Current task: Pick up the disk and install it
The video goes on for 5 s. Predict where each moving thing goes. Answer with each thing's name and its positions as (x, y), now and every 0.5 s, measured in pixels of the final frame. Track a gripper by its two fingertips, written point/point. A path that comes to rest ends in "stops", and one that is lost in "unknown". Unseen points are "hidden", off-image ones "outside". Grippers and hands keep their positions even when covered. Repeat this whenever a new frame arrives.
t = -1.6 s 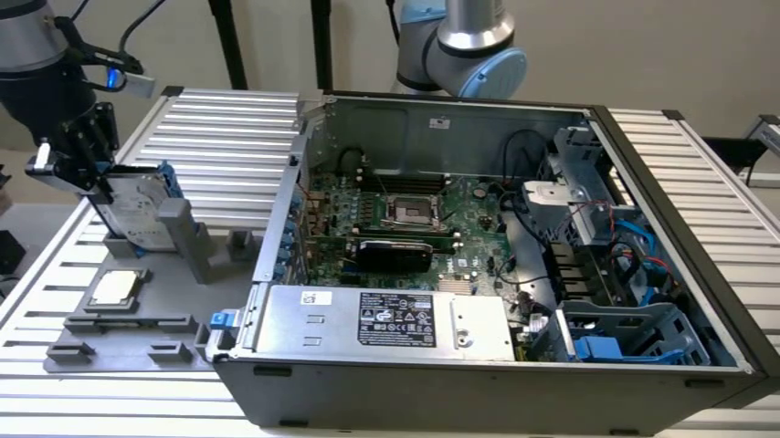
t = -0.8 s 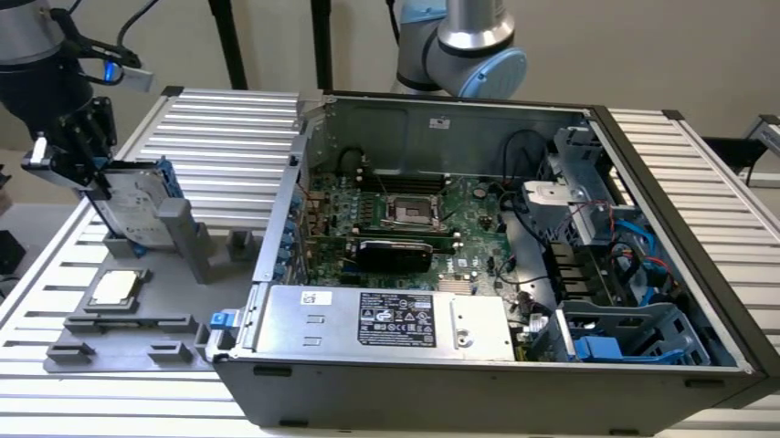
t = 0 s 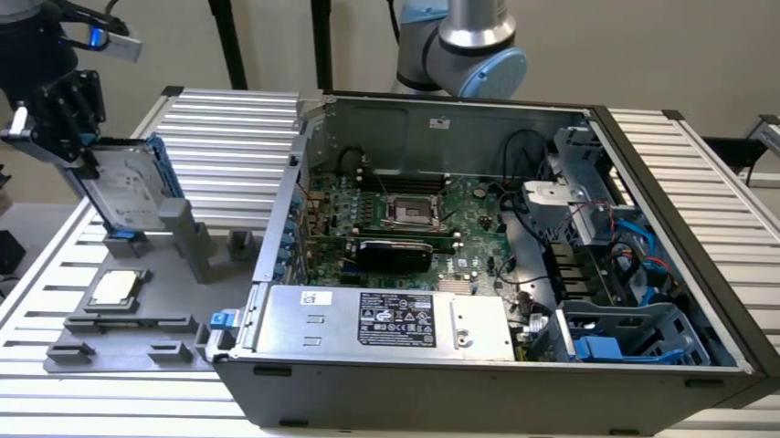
hard disk in blue caddy: (133, 187) (128, 173) (124, 158) (124, 143) (126, 126) (137, 107) (151, 90) (167, 76) (187, 74) (207, 71) (229, 71)
gripper: (100, 161)/(92, 173) (92, 145)/(83, 158) (85, 129)/(76, 141) (82, 112)/(72, 124) (89, 94)/(79, 106) (101, 75)/(91, 86) (114, 54)/(104, 66) (129, 35)/(119, 46) (149, 28)/(140, 40) (171, 30)/(163, 41) (195, 30)/(188, 42)

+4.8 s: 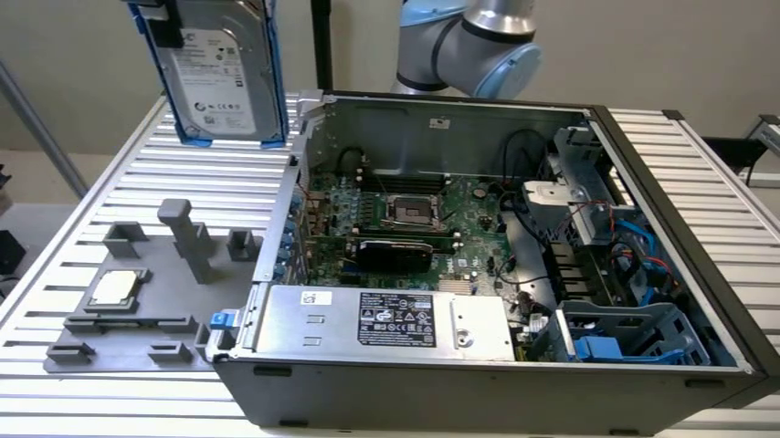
hard disk in blue caddy: (219, 69) (243, 73) (267, 76) (290, 79) (315, 84) (340, 88) (365, 93) (390, 97) (417, 104) (442, 111) (467, 118)
gripper: (185, 30)/(178, 41) (209, 32)/(203, 44) (233, 36)/(228, 48) (257, 41)/(253, 53) (282, 46)/(279, 58) (308, 50)/(305, 63) (333, 55)/(332, 69) (359, 60)/(360, 74) (386, 66)/(387, 80) (411, 72)/(414, 87) (438, 79)/(442, 94)

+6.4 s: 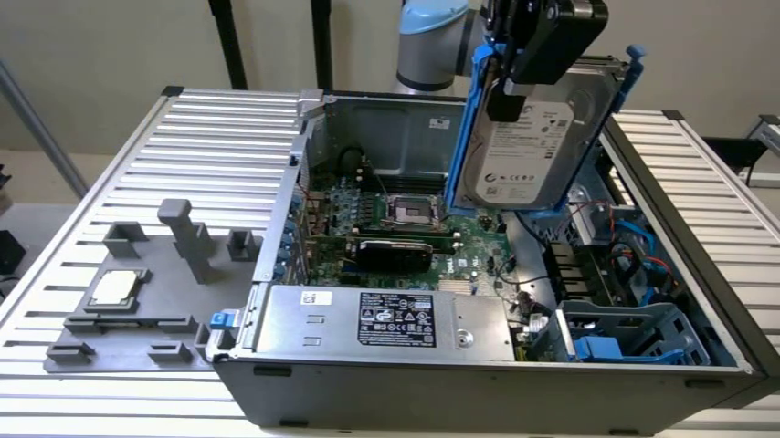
hard disk in blue caddy: (535, 137) (556, 149) (575, 160) (594, 172) (615, 186) (637, 199) (660, 213) (684, 226) (697, 231) (707, 234) (718, 237)
gripper: (498, 99)/(505, 116) (517, 108)/(526, 126) (533, 120)/(543, 138) (550, 132)/(561, 152) (569, 145)/(581, 167) (591, 160)/(605, 183) (617, 175)/(633, 200) (652, 185)/(670, 211) (685, 188)/(706, 214) (701, 189)/(723, 215) (701, 189)/(723, 215)

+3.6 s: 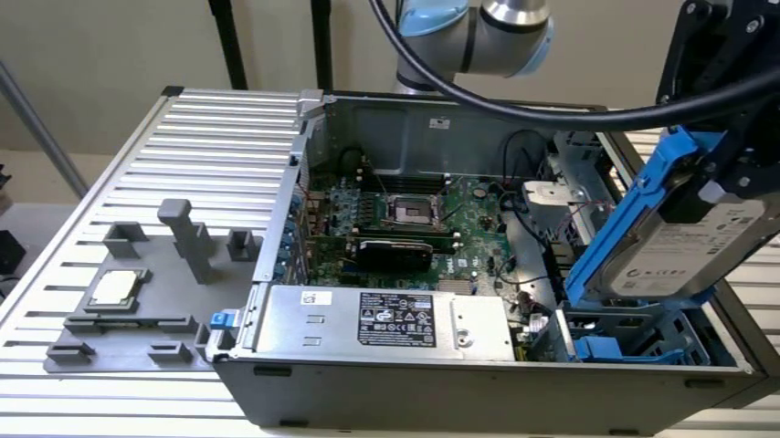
hard disk in blue caddy: (689, 229) (699, 232) (709, 234) (720, 237) (720, 241) (715, 246) (709, 251) (703, 256) (695, 263) (688, 268) (682, 271)
gripper: (659, 186)/(678, 212) (692, 188)/(713, 214) (701, 189)/(723, 215) (701, 189)/(723, 215) (701, 189)/(723, 215) (700, 191)/(721, 217) (691, 200)/(710, 226) (684, 212)/(702, 238) (676, 220)/(694, 246) (670, 225)/(687, 251) (665, 229)/(681, 255)

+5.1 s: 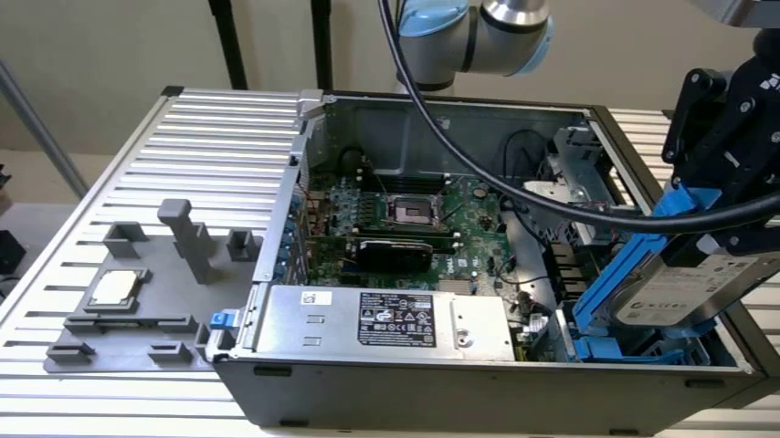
hard disk in blue caddy: (681, 271) (678, 271) (675, 270) (672, 272) (671, 273) (669, 275) (668, 276) (666, 277) (664, 278) stops
gripper: (664, 229)/(680, 255) (660, 226)/(675, 251) (658, 228)/(673, 253) (656, 230)/(671, 256) (654, 232)/(669, 258) (653, 233)/(668, 259) (652, 235)/(667, 260) (652, 236)/(667, 261) (650, 238)/(664, 263) stops

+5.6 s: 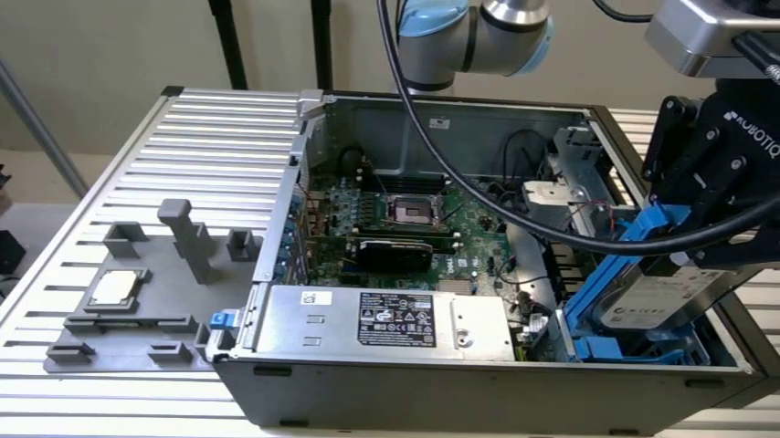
hard disk in blue caddy: (658, 281) (654, 286) (647, 295) (633, 312) (620, 329) (612, 339) stops
gripper: (643, 241)/(657, 265) (639, 245)/(652, 270) (634, 250)/(647, 274) (630, 254)/(643, 278) (626, 256)/(639, 282) (624, 254)/(641, 287) (634, 254)/(651, 287) (636, 254)/(653, 287) (641, 265)/(647, 276) stops

